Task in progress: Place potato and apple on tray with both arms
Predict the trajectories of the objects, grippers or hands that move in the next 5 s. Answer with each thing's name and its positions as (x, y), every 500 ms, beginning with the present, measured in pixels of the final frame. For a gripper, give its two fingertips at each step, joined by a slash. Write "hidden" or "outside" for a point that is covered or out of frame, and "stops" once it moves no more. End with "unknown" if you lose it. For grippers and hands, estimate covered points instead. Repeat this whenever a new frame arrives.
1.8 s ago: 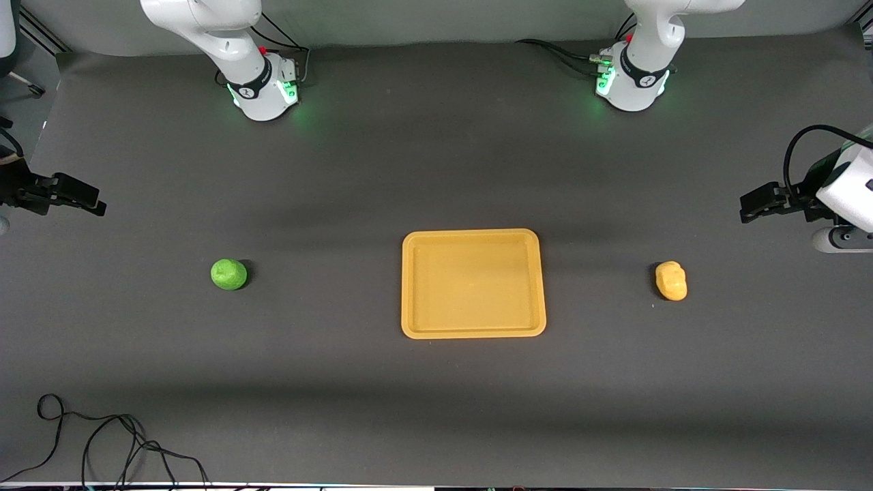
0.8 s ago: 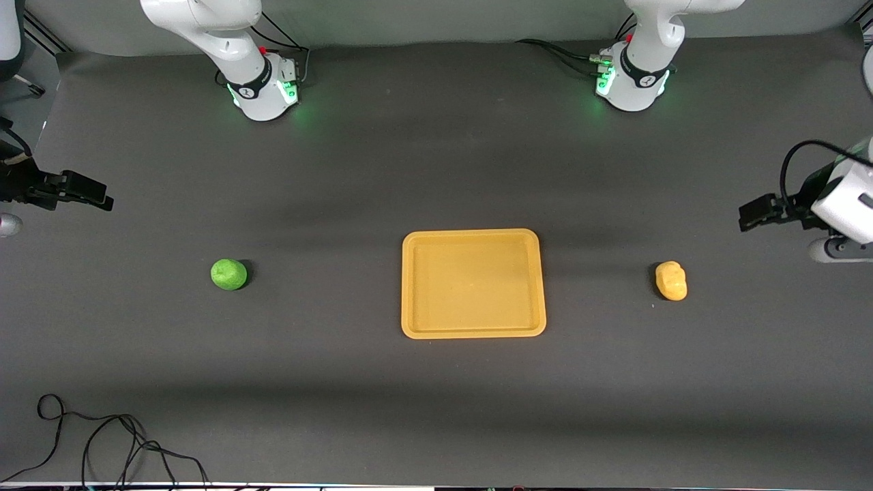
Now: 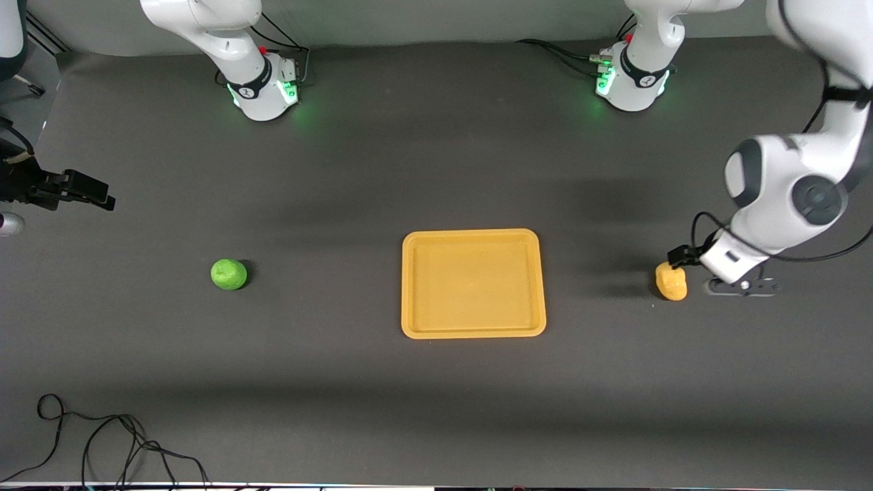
yellow potato: (671, 281) (671, 281) (686, 284) (646, 285) hidden hidden hidden hidden (518, 281) stops
green apple: (229, 274) (229, 274) (229, 274) (229, 274) (229, 274) (229, 274) (229, 274) (229, 274) (228, 274) (211, 270) (174, 261)
robot's left gripper: (674, 265)/(715, 266) (657, 274)/(694, 275) (666, 277)/(691, 278) (639, 276)/(668, 273) (536, 272)/(562, 266) (500, 274)/(524, 269) (505, 278)/(531, 273) (504, 282)/(541, 275) (595, 278)/(642, 268) (699, 262)/(750, 254) (722, 236)/(776, 234)
robot's right gripper: (59, 205)/(111, 205) (59, 205)/(110, 205) (59, 205)/(110, 205) (59, 205)/(111, 206) (65, 207)/(117, 207) (105, 226)/(152, 225) (166, 251)/(205, 250) (197, 276)/(231, 275) (205, 279)/(239, 278) (214, 278)/(241, 277) (176, 272)/(207, 272)

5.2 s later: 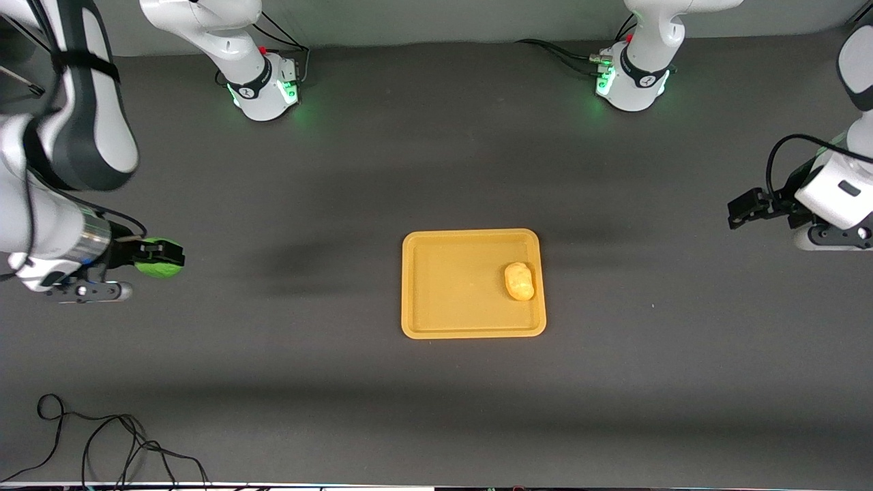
green apple: (160, 258) (263, 266) (414, 258) (461, 259) (464, 274) stops
robot's right gripper: (148, 263)/(182, 262) (249, 270)/(287, 269) (394, 257)/(430, 260) (446, 262)/(478, 262) (445, 276)/(474, 275) (443, 281)/(474, 280) (431, 275)/(470, 275) (326, 250)/(375, 254) (173, 224)/(227, 224) (74, 221)/(126, 222) (57, 217)/(108, 220)

